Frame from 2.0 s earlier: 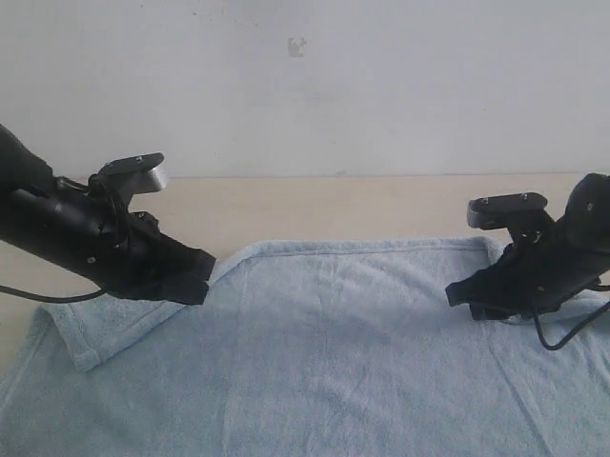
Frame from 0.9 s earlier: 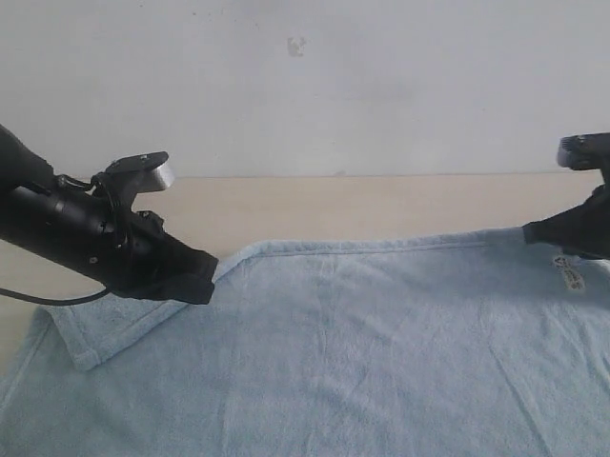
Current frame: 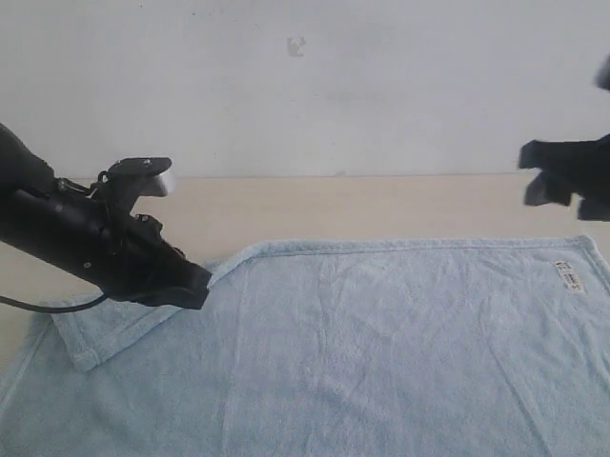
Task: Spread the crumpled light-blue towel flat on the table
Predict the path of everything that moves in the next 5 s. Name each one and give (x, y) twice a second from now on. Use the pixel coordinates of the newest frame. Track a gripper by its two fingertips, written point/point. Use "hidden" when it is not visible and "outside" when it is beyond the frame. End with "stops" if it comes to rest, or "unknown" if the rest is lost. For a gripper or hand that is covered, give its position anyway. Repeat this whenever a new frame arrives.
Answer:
robot's left gripper: (202, 299)/(204, 300) (177, 321)/(180, 322) (149, 305)/(172, 330) (136, 313)/(154, 331) (143, 286)/(145, 288) (92, 309)/(116, 328) (71, 339)/(107, 358) (83, 334)/(107, 345) (92, 291)/(95, 292) (47, 339)/(50, 340) (73, 337)/(90, 343)
robot's right gripper: (528, 196)/(581, 212) (397, 331)/(397, 330) (393, 329)/(393, 329) (393, 328)/(393, 328) (393, 328)/(393, 328) (393, 328)/(393, 328) (393, 328)/(393, 328) (391, 379)/(391, 379) (365, 357)/(366, 357) (365, 351)/(365, 351) (365, 350)/(365, 350)

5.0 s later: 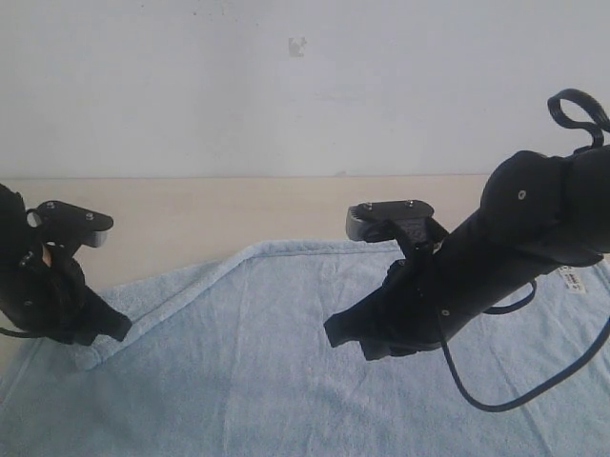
light-blue towel: (333, 360) (333, 360) (330, 358) (325, 354) (322, 352) (325, 355) (326, 356) (326, 356) (327, 345) (329, 326) (329, 322)
robot's left gripper: (73, 337)/(90, 343) (80, 329)/(116, 345) (97, 350)/(107, 356) (103, 273)/(107, 275) (79, 234)/(84, 236) (54, 244)/(119, 255) (157, 321)/(167, 320) (223, 307)/(225, 308) (116, 299)/(119, 299) (138, 293)/(140, 293) (140, 236)/(142, 237)
robot's right gripper: (365, 350)/(365, 350) (364, 341)/(365, 340) (365, 344)/(365, 344) (365, 347)/(365, 347) (365, 347)/(365, 347) (379, 357)/(379, 357) (600, 333)/(600, 333) (605, 317)/(606, 317) (568, 319)/(568, 319) (560, 297)/(560, 297) (563, 266)/(564, 266)

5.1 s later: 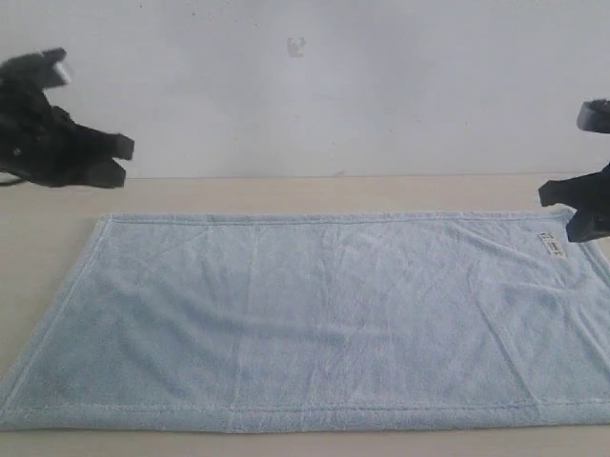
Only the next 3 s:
robot's left gripper: (122, 183)/(125, 183) outside outside outside outside outside outside
robot's right gripper: (571, 238)/(571, 238) outside outside outside outside stops

